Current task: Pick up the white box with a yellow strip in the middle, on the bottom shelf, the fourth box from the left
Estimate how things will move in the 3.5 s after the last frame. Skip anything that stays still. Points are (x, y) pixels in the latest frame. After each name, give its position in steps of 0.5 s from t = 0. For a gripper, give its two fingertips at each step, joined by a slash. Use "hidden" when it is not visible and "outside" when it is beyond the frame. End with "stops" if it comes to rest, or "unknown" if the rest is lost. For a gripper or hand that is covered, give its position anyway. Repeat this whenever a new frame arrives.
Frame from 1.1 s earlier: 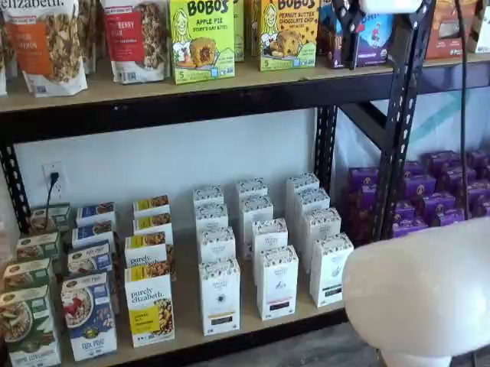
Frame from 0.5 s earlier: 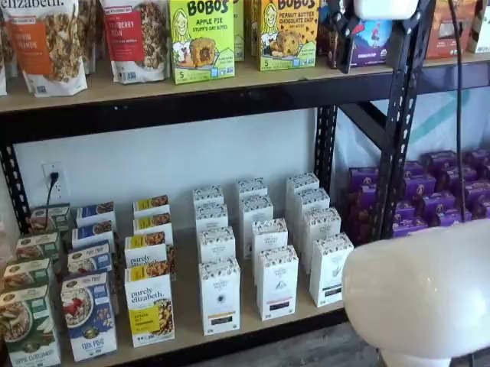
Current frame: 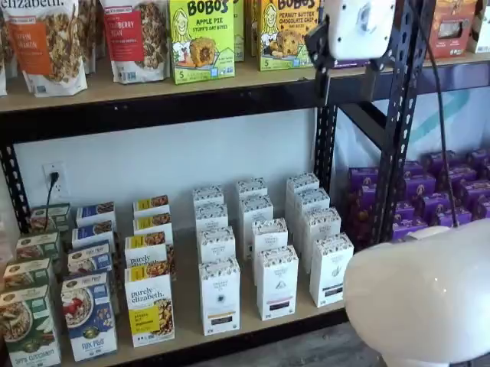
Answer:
gripper: (322, 99)/(366, 95) (303, 126)/(345, 122) (286, 153)/(325, 148) (266, 188)/(304, 183) (250, 219)/(286, 213) (239, 241)/(273, 234) (229, 253)/(262, 245) (225, 258)/(257, 250)

